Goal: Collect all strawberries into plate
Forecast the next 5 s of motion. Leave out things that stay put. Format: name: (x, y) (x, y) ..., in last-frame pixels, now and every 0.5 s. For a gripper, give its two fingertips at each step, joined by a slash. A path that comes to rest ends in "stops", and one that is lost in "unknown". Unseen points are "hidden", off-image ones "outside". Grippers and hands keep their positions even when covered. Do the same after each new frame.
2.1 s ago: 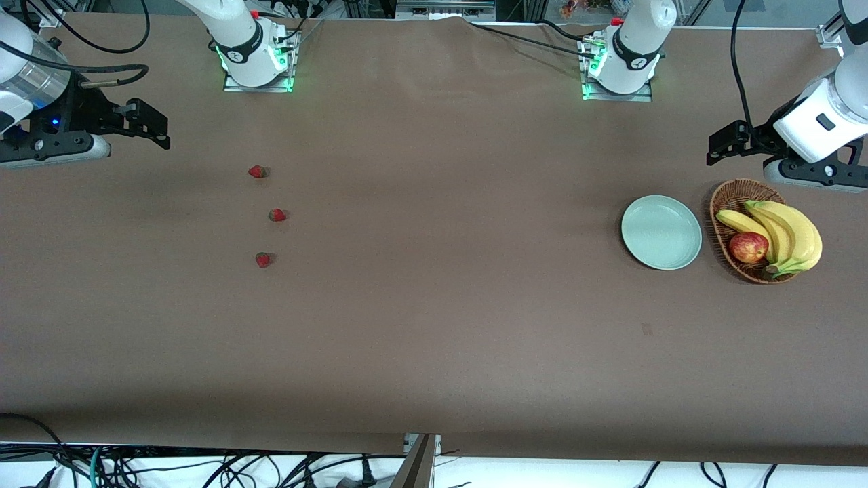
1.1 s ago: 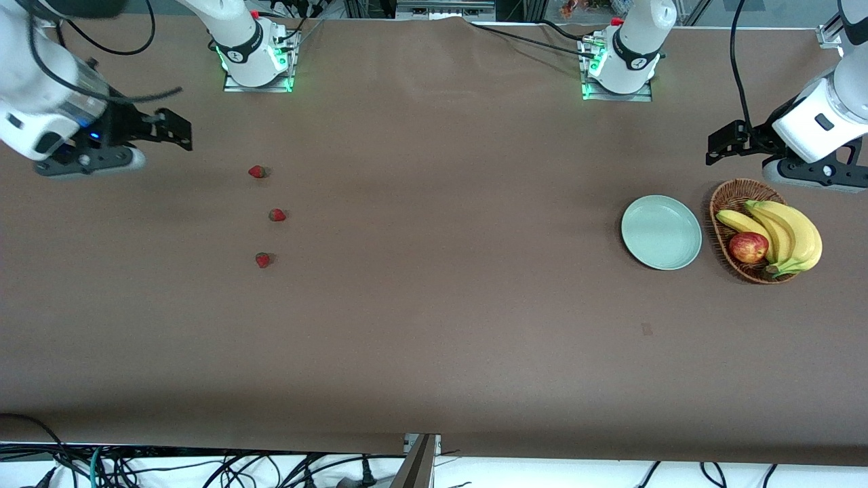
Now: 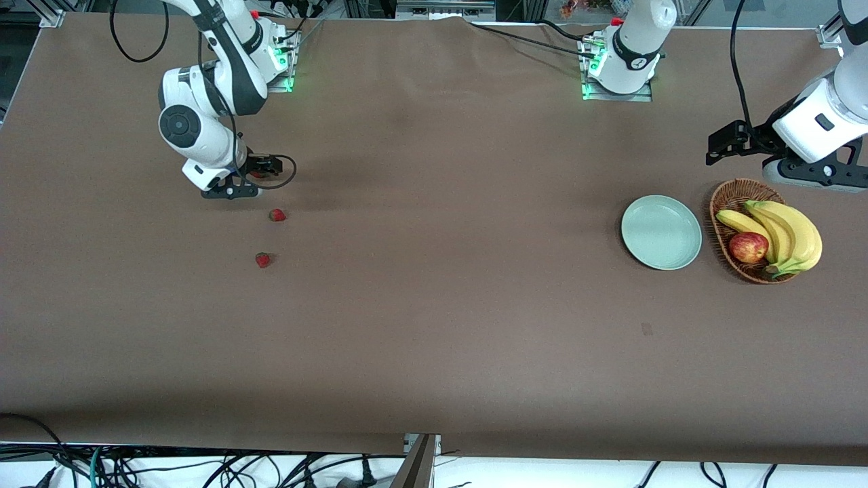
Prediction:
robot's left gripper: (709, 160)/(760, 167) (709, 160)/(760, 167) (709, 161)/(761, 168) (709, 162)/(760, 168) (709, 163)/(761, 170) (711, 164)/(762, 170) (710, 164)/(762, 170) (710, 165)/(762, 171) (699, 179)/(748, 184) (627, 194)/(671, 196) (520, 211)/(558, 207)
robot's right gripper: (240, 174)/(274, 173) (247, 172)/(279, 171) (253, 175)/(277, 173) (261, 175)/(272, 174) (275, 182)/(287, 182) (390, 195)/(402, 196) (486, 198)/(497, 203) (498, 200)/(517, 208) (428, 204)/(462, 219) (320, 218)/(359, 223) (249, 214)/(285, 214)

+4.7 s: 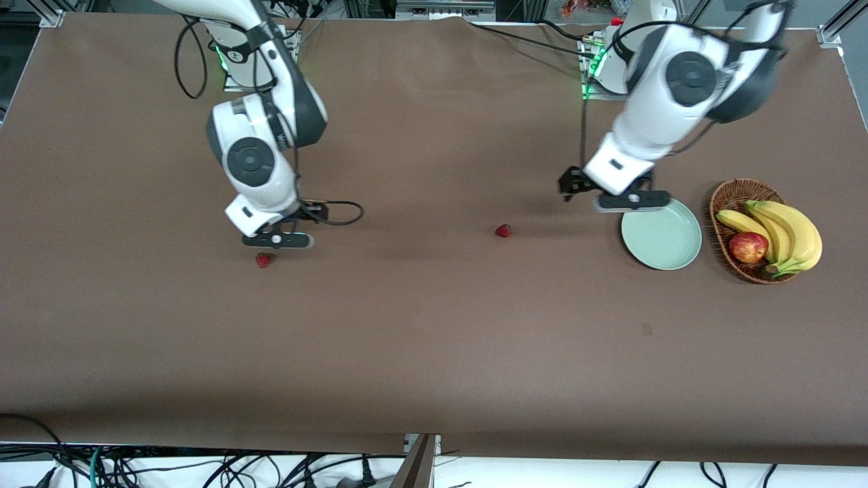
red strawberry: (503, 230) (503, 230) hidden hidden hidden hidden hidden hidden (688, 241) (679, 251) (679, 251)
red strawberry: hidden (277, 214) hidden hidden hidden hidden hidden hidden (475, 212) (461, 206) (461, 207)
robot's left gripper: (565, 198)/(607, 197) (505, 226)/(540, 219) (490, 237)/(522, 228) (494, 237)/(510, 231) (499, 241)/(511, 237) (575, 234)/(589, 231) (684, 227)/(699, 228) (687, 231)/(701, 233) (677, 230)/(701, 235) (658, 231)/(695, 236) (546, 226)/(584, 224)
robot's right gripper: (274, 219)/(314, 220) (253, 207)/(288, 207) (252, 216)/(284, 216) (264, 216)/(288, 216) (271, 217)/(284, 217) (288, 219)/(302, 219) (384, 213)/(398, 216) (474, 212)/(486, 217) (472, 212)/(497, 223) (401, 217)/(434, 227) (283, 240)/(320, 237)

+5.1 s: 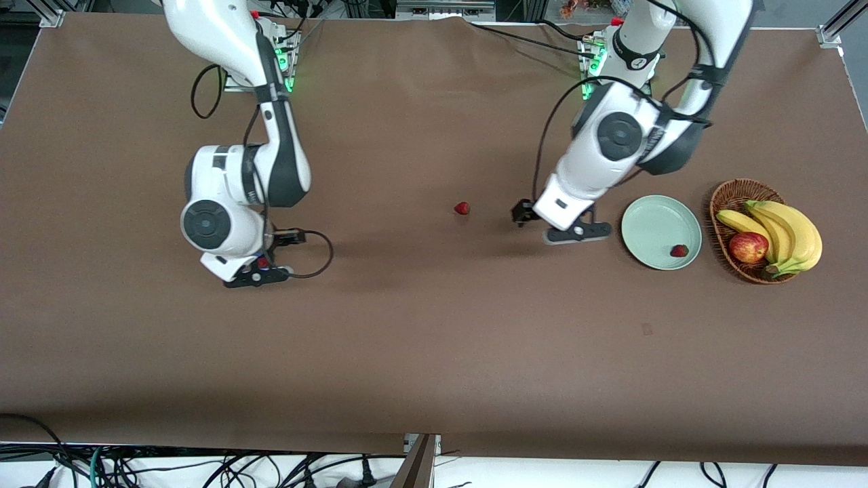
red strawberry: (461, 207) (461, 207) hidden hidden hidden hidden hidden hidden hidden (660, 233) (660, 233)
red strawberry: (263, 259) (263, 259) (263, 259) (274, 257) (298, 254) (366, 242) (434, 230) (488, 223) (492, 230) (488, 221) (488, 221)
robot's left gripper: (523, 223)/(561, 220) (460, 207)/(496, 202) (442, 213)/(475, 207) (442, 211)/(474, 204) (451, 212)/(466, 209) (478, 224)/(490, 220) (547, 236)/(561, 234) (651, 234)/(665, 235) (657, 231)/(670, 233) (649, 233)/(682, 238) (550, 211)/(589, 211)
robot's right gripper: (261, 244)/(297, 240) (236, 260)/(269, 255) (249, 259)/(275, 255) (259, 258)/(271, 256) (289, 249)/(301, 248) (373, 226)/(386, 227) (448, 220)/(459, 224) (487, 218)/(497, 222) (466, 213)/(494, 227) (376, 210)/(415, 224) (308, 212)/(349, 223)

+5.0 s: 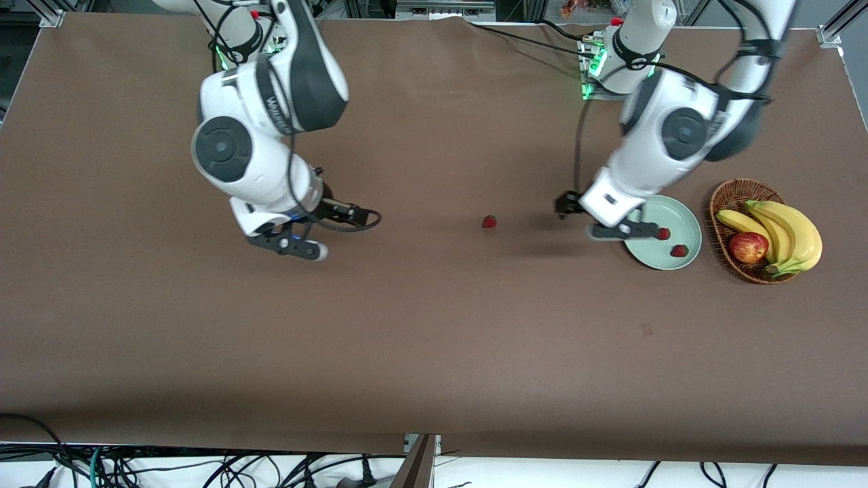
red strawberry: (488, 221) (488, 221) hidden hidden hidden hidden hidden hidden hidden (647, 240) (646, 242)
robot's left gripper: (559, 214)/(598, 214) (474, 205)/(511, 201) (470, 218)/(504, 214) (475, 224)/(506, 219) (482, 226)/(494, 223) (524, 234)/(536, 231) (564, 238)/(577, 236) (599, 245)/(612, 243) (655, 246)/(668, 246) (647, 242)/(659, 242) (647, 240)/(677, 242)
robot's right gripper: (313, 212)/(355, 222) (212, 187)/(259, 192) (154, 148)/(203, 147) (150, 147)/(201, 146) (140, 148)/(193, 147) (130, 147)/(184, 146) (133, 149)/(188, 148) stops

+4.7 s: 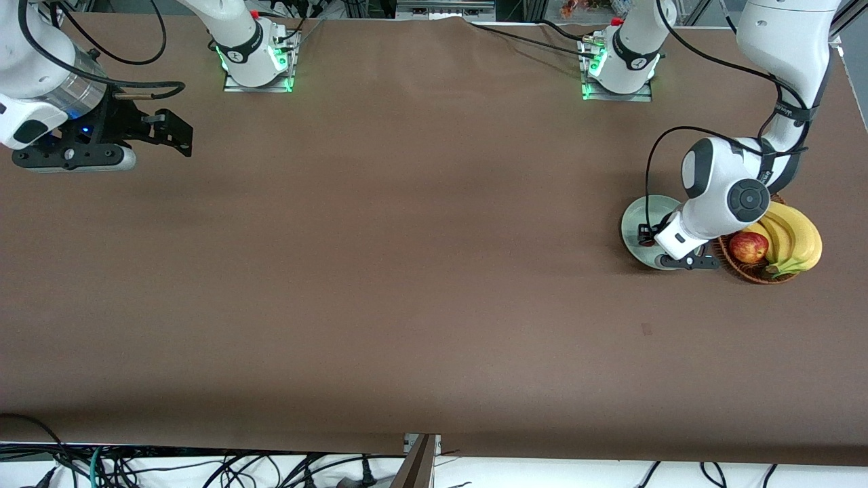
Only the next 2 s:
robot's left gripper: (642, 239)/(658, 240) (663, 228)/(705, 231) (688, 180)/(737, 186) (710, 154)/(763, 160) unknown

